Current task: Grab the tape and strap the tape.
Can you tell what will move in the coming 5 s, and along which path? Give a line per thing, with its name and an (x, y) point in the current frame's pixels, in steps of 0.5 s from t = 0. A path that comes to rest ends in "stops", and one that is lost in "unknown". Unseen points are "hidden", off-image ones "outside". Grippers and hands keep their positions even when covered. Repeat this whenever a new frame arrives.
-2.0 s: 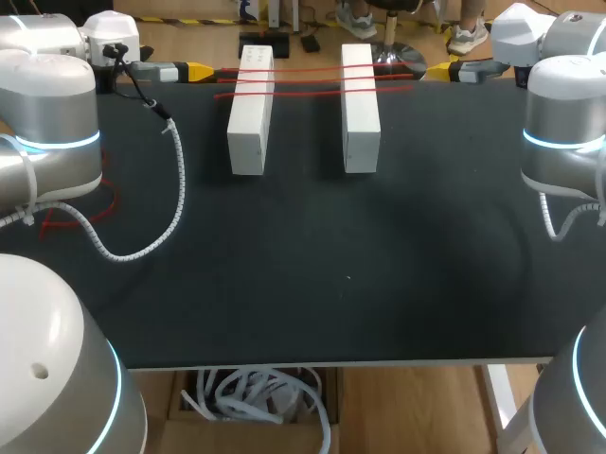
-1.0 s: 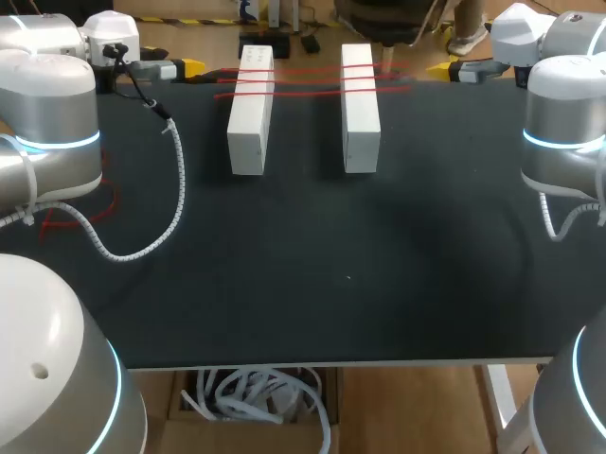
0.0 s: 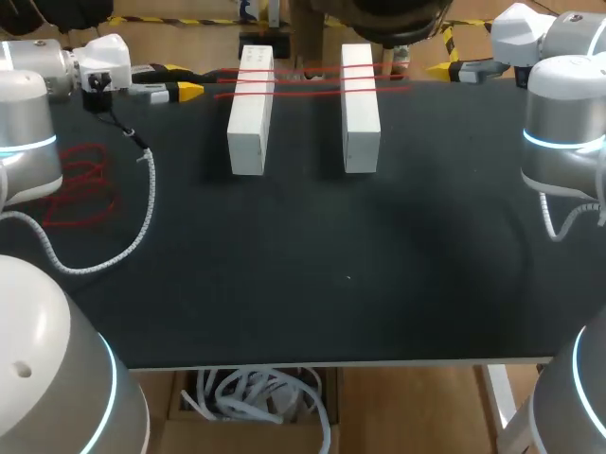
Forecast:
red cable tie: (312, 94) (312, 94) (312, 94) (312, 94) (312, 94) (312, 94) (312, 94) (312, 93) (311, 92) (311, 92) (310, 77)
robot's left gripper: (189, 80) (197, 83) (202, 84) (203, 87) (204, 93) (205, 98) (209, 97) (211, 98) (212, 97) (212, 89) (208, 66)

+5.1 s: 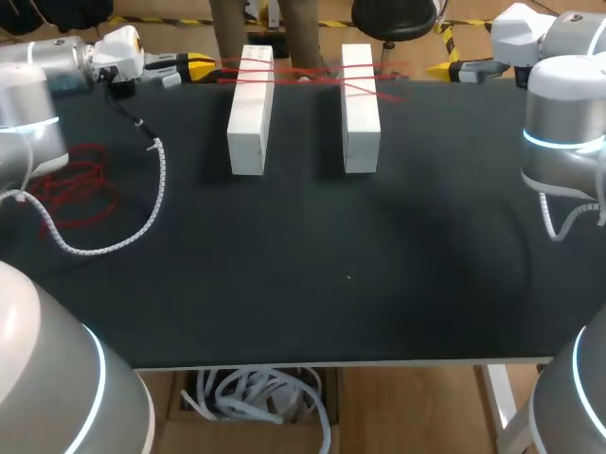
red cable tie: (310, 74) (314, 49) (318, 25) (326, 22) (335, 24) (353, 19) (376, 10) (400, 1) stops
robot's left gripper: (208, 63) (209, 39) (217, 19) (233, 14) (240, 15) (262, 9) outside outside stops

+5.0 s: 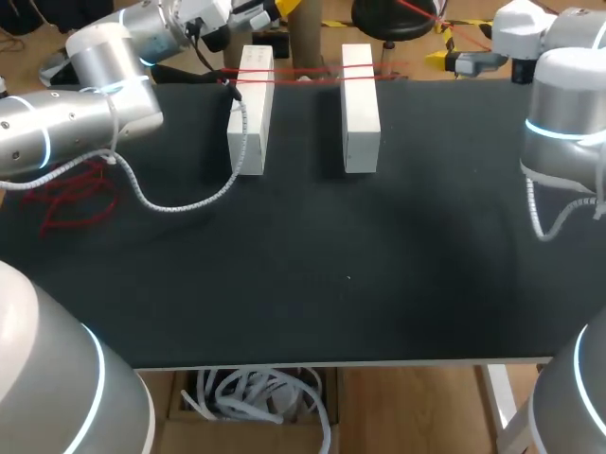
robot's right gripper: (455, 44) (470, 50) (465, 49) (454, 46) (468, 50) (476, 45) (479, 42) (485, 36) (486, 29) (479, 24) (474, 31)

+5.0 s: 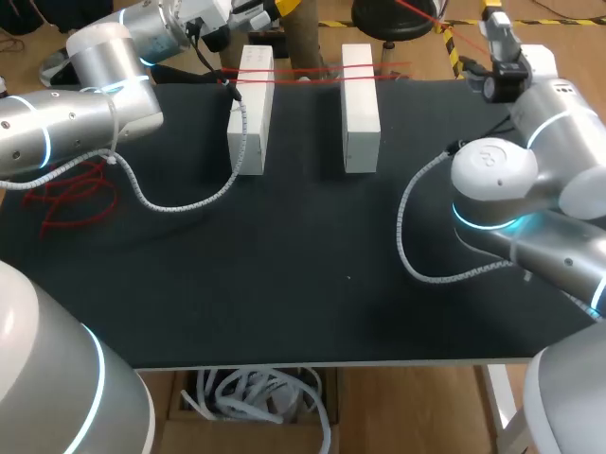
red cable tie: (400, 3) (405, 5) (410, 9) (410, 6) (412, 5) (414, 3) (414, 3) (413, 4) (415, 3) (411, 5) (403, 13)

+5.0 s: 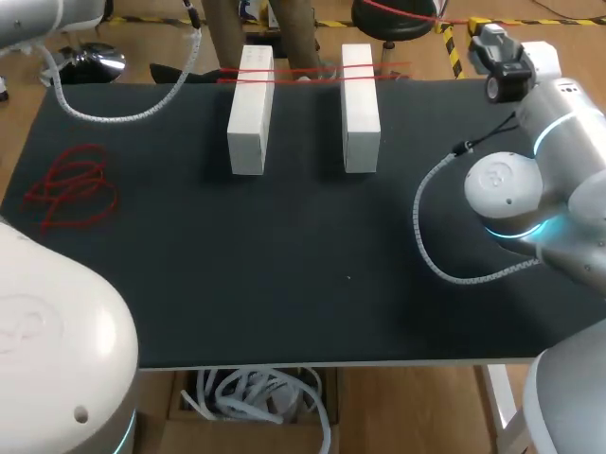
red cable tie: (402, 13) (400, 26) (400, 28) (400, 29) (400, 30) (401, 32) (401, 36) (401, 39) (404, 36) stops
robot's right gripper: (474, 27) (474, 27) (474, 27) (474, 27) (474, 27) (474, 27) (474, 27) (474, 27) (474, 27) (483, 27) (483, 14)

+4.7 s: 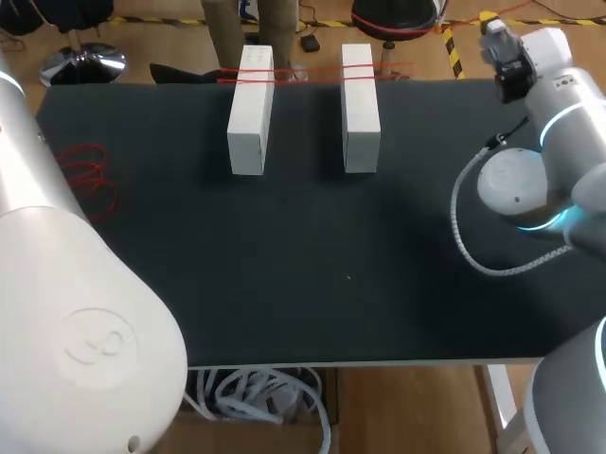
red cable tie: (409, 32) (402, 36) (404, 43) (400, 38) (395, 33) (392, 33) (390, 34) (386, 34) (387, 29) stops
robot's right gripper: (486, 22) (480, 15) (473, 20) (477, 16) (473, 4) outside outside outside outside outside outside

